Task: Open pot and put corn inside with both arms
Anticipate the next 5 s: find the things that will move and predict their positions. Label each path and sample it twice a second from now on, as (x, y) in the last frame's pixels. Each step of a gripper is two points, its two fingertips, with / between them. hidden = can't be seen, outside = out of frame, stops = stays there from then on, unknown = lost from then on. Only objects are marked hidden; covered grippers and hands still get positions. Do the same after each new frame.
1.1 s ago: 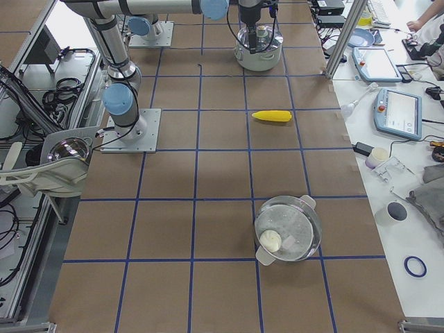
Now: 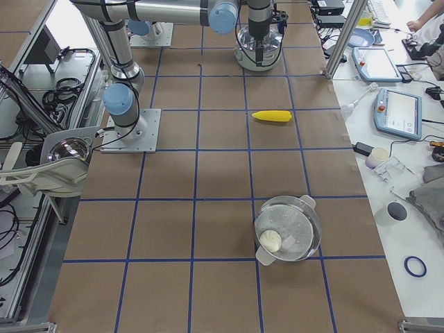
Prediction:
yellow corn cob: (272, 116) (272, 116) (272, 116) (272, 116) (272, 116) (272, 116) (272, 116) (272, 116) (273, 114) (275, 108) (274, 89)
glass pot lid: (259, 36) (259, 36) (259, 36) (259, 36) (259, 36) (259, 36) (259, 36) (259, 36) (261, 32) (266, 20) (264, 15)
left gripper: outside outside outside outside outside (263, 27)/(263, 22) (263, 29)/(263, 25) (264, 32)/(264, 28) (266, 30)/(266, 27) (270, 17)/(270, 14) (268, 12)/(268, 9)
right gripper: (259, 66)/(259, 60) (266, 77)/(266, 71) (273, 88)/(273, 82) (280, 99)/(280, 93) (280, 113)/(280, 107) (278, 120)/(278, 114) (277, 121)/(277, 114) (277, 121)/(277, 114) (278, 119)/(278, 113) (280, 112)/(280, 106) (278, 93)/(278, 87)

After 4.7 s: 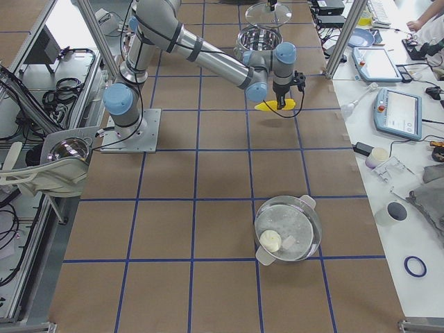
yellow corn cob: (275, 105) (273, 77) (270, 49) (267, 27) (264, 38) (262, 45) stops
glass pot lid: (268, 15) (261, 16) (253, 17) (247, 18) (244, 21) stops
left gripper: (272, 11)/(272, 8) (264, 12)/(264, 10) (256, 14)/(256, 11) (249, 15)/(249, 12) (246, 18)/(246, 15) (244, 18)/(244, 14) (244, 13)/(244, 9) outside outside outside outside
right gripper: (280, 109)/(280, 103) (277, 81)/(277, 75) (274, 53)/(273, 48) (271, 30)/(270, 25) (269, 37)/(269, 32) (271, 40)/(270, 35) (275, 37)/(275, 32) (269, 39)/(269, 34) (254, 40)/(253, 35) (250, 42)/(250, 37) (252, 45)/(251, 40)

